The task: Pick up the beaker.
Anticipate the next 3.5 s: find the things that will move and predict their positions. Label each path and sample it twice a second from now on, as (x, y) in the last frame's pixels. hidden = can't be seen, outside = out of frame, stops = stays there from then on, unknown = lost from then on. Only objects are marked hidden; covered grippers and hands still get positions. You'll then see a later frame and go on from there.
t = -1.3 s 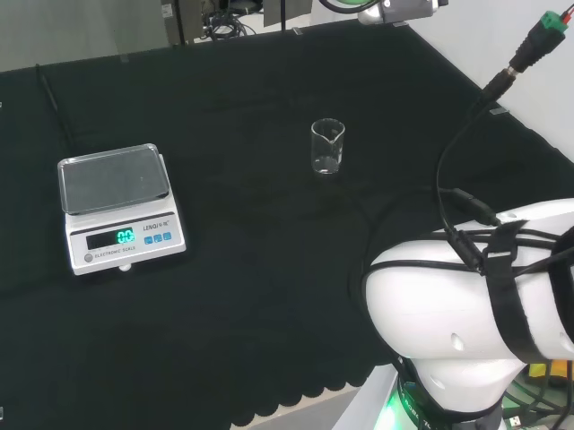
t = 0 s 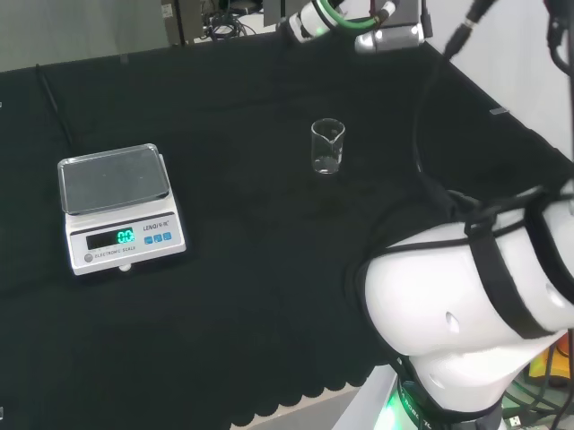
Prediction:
robot's hand: outside (307, 45) (311, 77) (307, 93) (308, 107) (314, 123) (314, 129) (326, 144)

